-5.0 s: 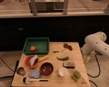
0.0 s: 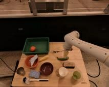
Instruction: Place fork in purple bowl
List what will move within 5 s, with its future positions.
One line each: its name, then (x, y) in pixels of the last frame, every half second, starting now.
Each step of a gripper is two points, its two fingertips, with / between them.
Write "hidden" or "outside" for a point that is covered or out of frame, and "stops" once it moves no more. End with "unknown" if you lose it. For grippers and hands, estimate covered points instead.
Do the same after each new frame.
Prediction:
robot's right gripper: (65, 57)/(65, 47) (63, 57)/(64, 47) (62, 57)/(63, 47) (61, 58)/(62, 48) (60, 58)/(62, 48) (60, 57)/(63, 48) (60, 57)/(63, 48) (60, 57)/(63, 48) (61, 56)/(61, 47) (63, 56)/(60, 48) (62, 56)/(60, 49)

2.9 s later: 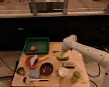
metal fork: (60, 51) (60, 51) (60, 51) (60, 51) (60, 51) (60, 52) (60, 52) (60, 53) (60, 53) (59, 54) (59, 55)
robot's right gripper: (60, 57)/(63, 48) (60, 57)/(63, 48) (61, 57)/(61, 47) (62, 56)/(60, 48) (63, 56)/(60, 49) (61, 55)/(60, 52) (61, 54)/(60, 53) (61, 54)/(60, 54) (61, 52)/(61, 52) (61, 49)/(60, 49) (61, 51)/(59, 48)

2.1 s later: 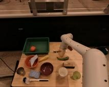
metal fork: (60, 51) (60, 52) (60, 52) (60, 53) (60, 54) (59, 54) (59, 55) (59, 55) (59, 56) (59, 56) (59, 57)
robot's right gripper: (62, 56)/(60, 49) (61, 54)/(60, 53) (61, 54)/(60, 54) (61, 54)/(60, 54) (61, 51)/(60, 51) (61, 49)/(60, 48) (61, 51)/(59, 48) (60, 52)/(59, 49) (60, 53)/(58, 50) (60, 55)/(57, 50) (61, 56)/(57, 50)

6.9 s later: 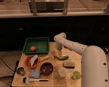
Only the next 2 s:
metal fork: (59, 57) (59, 57) (58, 56) (58, 55) (57, 54)
robot's right gripper: (60, 57)/(55, 49) (60, 58)/(56, 50) (61, 58)/(57, 50) (59, 56)/(57, 52) (58, 54)/(58, 54)

